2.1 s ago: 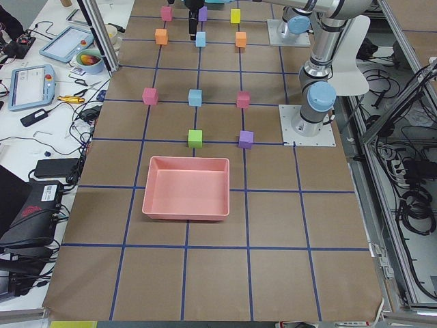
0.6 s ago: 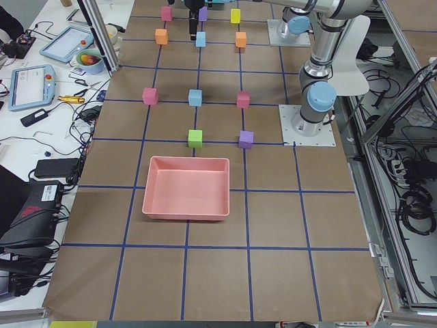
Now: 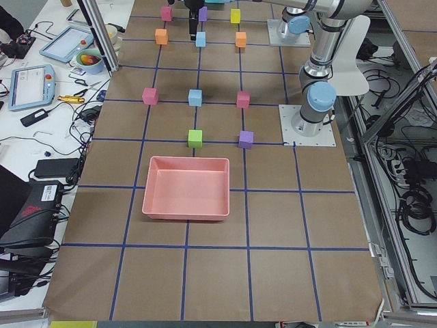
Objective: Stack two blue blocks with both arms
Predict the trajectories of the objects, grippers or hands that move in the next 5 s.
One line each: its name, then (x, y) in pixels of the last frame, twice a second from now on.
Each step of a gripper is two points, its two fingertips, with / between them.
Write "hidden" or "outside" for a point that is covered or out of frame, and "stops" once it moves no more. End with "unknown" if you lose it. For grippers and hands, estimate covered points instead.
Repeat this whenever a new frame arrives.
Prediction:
light blue block: (201, 39) (201, 39) (201, 39) (201, 39) (198, 42) (192, 50) (185, 58) (188, 62) stops
left gripper: outside outside (199, 36)/(199, 29) (200, 39)/(200, 33) (198, 44)/(198, 38) (191, 52)/(191, 46) (185, 60)/(185, 54) (188, 64)/(188, 58) (188, 64)/(189, 57) (188, 61)/(189, 53) (188, 51)/(188, 43)
right gripper: (193, 40)/(193, 33) (193, 40)/(193, 33) (193, 40)/(193, 33) (193, 40)/(193, 33) (193, 40)/(193, 33) (193, 40)/(193, 33) (193, 40)/(193, 33) (193, 40)/(193, 33) (194, 52)/(194, 46) (195, 72)/(195, 64) (196, 88)/(195, 79)

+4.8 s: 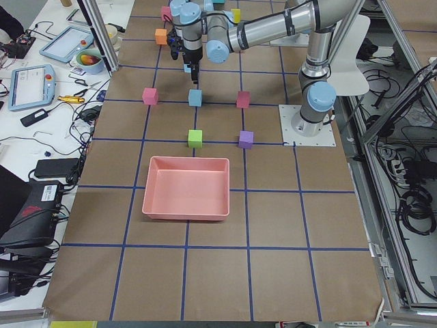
light blue block: (195, 98) (195, 98) (195, 98) (191, 95) (188, 92) (187, 79) (186, 67) (186, 55) stops
left gripper: (188, 59)/(188, 51) (188, 39)/(188, 32) (187, 20)/(187, 13) outside outside outside outside outside outside outside outside
right gripper: (195, 83)/(195, 75) (196, 94)/(196, 85) (197, 104)/(196, 94) (193, 101)/(192, 91) (189, 96)/(189, 88) (188, 84)/(188, 75) (188, 71)/(187, 63) (187, 58)/(186, 51) (188, 59)/(187, 50) (189, 60)/(187, 51) (188, 56)/(187, 47)

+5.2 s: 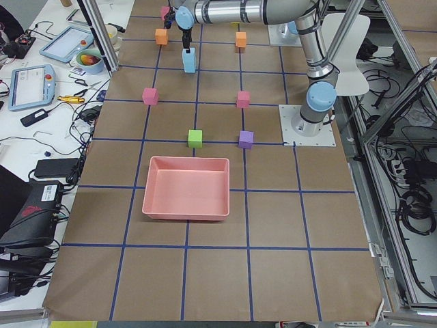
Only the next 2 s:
right gripper: (188, 53)/(186, 44) (190, 41)/(187, 33) (194, 43)/(191, 36) (197, 48)/(196, 41) (201, 53)/(201, 46)

